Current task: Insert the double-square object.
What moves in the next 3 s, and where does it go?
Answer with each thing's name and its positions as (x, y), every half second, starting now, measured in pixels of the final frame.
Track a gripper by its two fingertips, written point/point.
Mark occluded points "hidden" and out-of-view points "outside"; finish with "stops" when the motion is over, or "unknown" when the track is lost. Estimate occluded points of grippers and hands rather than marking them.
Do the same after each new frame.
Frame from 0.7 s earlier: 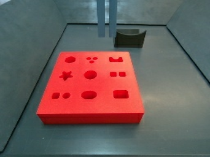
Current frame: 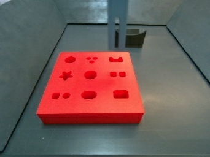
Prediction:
blue double-square peg: (118, 18) (129, 24) (127, 32) (125, 40) (124, 45) (122, 50) (123, 61)
robot gripper: outside (119, 12)/(144, 10) (117, 25)/(140, 24) (116, 33)/(138, 33) (114, 37)/(137, 37) (112, 43)/(134, 43) (115, 55)/(135, 55)

